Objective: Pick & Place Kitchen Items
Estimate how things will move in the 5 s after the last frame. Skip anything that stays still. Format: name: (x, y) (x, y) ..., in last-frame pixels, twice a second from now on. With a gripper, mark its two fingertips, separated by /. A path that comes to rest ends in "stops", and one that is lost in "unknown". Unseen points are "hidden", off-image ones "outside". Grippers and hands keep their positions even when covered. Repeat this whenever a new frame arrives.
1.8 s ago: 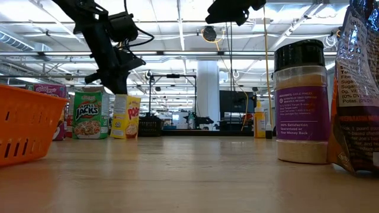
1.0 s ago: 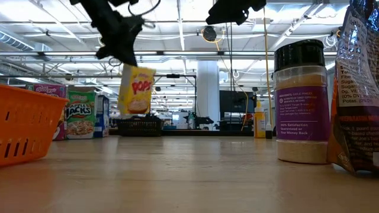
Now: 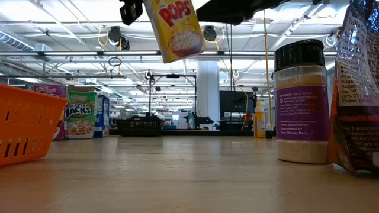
yellow Corn Pops cereal box: (175, 25) (181, 27) (185, 30) (188, 34) (221, 24) hidden hidden hidden hidden hidden hidden
robot's left gripper: outside (174, 2)/(174, 2) (177, 5)/(177, 5) (177, 7)/(177, 5) (168, 10)/(168, 2) stops
robot's right gripper: (196, 19)/(197, 23) (194, 14)/(195, 19) (194, 19)/(195, 21) (195, 22)/(195, 22) (229, 10)/(229, 10) outside outside outside outside outside outside

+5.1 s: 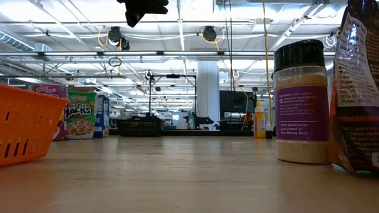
robot's right gripper: outside outside outside outside/(378, 31) outside/(322, 12) (309, 18)/(289, 35) (305, 24)/(274, 49) (278, 32)/(258, 50) (270, 76)/(274, 79) (284, 101)/(292, 101) (291, 112)/(301, 110)

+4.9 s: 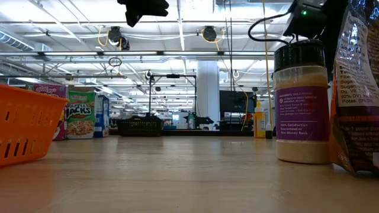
small bottle with white cap: hidden hidden hidden hidden hidden (258, 84) (247, 63) (236, 42) (226, 33) (223, 33) (206, 36)
robot's left gripper: (168, 14)/(169, 7) (168, 14)/(169, 7) (168, 14)/(169, 7) (168, 14)/(169, 7) (168, 14)/(168, 7) (171, 17)/(171, 11) (199, 18)/(200, 12) (222, 34)/(225, 24) (228, 39)/(233, 28) (229, 36)/(230, 34) (222, 43)/(223, 40)
robot's right gripper: (290, 111)/(299, 109) (296, 126)/(307, 124) (294, 136)/(304, 135) (294, 135)/(296, 135) (281, 124)/(283, 124) (245, 72)/(247, 73) (234, 38)/(234, 40) (230, 33)/(231, 36) (222, 34)/(223, 37) stops

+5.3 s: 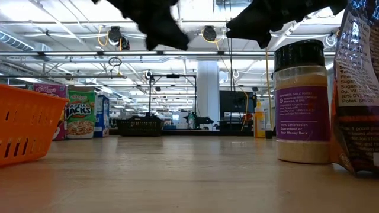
small bottle with white cap: (181, 39) (116, 24) (50, 9) (15, 11) (14, 17) hidden hidden hidden hidden hidden hidden
robot's left gripper: (185, 46)/(185, 43) (108, 33)/(106, 28) (36, 15)/(29, 6) outside outside (1, 38)/outside (59, 73)/(55, 63) (64, 79)/(66, 78) (56, 73)/(56, 74) (51, 70)/(50, 74) (48, 73)/(47, 76)

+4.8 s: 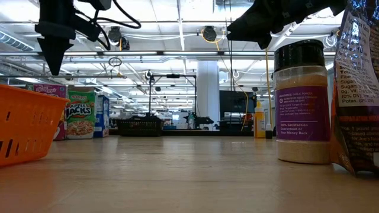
purple Raisin Bran cereal box: (49, 112) (49, 112) (49, 112) (49, 111) (50, 93) (109, 49) (151, 47) (193, 45) (214, 42) (220, 37) (223, 36)
robot's left gripper: (50, 71)/(50, 74) (32, 82)/(29, 86) (31, 93)/(27, 97) (24, 94)/(24, 95) (28, 73)/(28, 73) (90, 40)/(90, 39) (144, 50)/(144, 49) (181, 38)/(181, 37) (193, 35)/(194, 35) (198, 32)/(199, 32) (197, 33)/(199, 31)
robot's right gripper: (226, 36)/(226, 43) (226, 36)/(226, 43) (226, 36)/(226, 43) (226, 36)/(226, 43) (228, 42)/(228, 48) (225, 34)/(225, 41) (223, 29)/(223, 37) (223, 27)/(222, 36) (224, 23)/(221, 38) (214, 26)/(213, 39) (214, 31)/(213, 35)

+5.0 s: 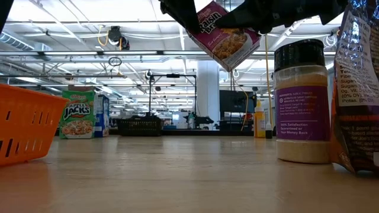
purple Raisin Bran cereal box: (223, 36) (233, 28) (296, 3) hidden hidden hidden hidden hidden hidden hidden hidden
robot's left gripper: (197, 33)/(199, 31) (186, 32)/(188, 30) (174, 30)/(177, 28) (174, 30)/(177, 28) (174, 30)/(177, 28) (175, 29)/(178, 27) (175, 29)/(178, 27) (175, 30)/(178, 28) (177, 29)/(180, 27) (173, 30)/(176, 28) (152, 26)/(156, 26)
robot's right gripper: (214, 31)/(213, 35) (224, 23)/(224, 26) outside outside outside outside outside outside outside outside/(355, 16) outside/(332, 17)

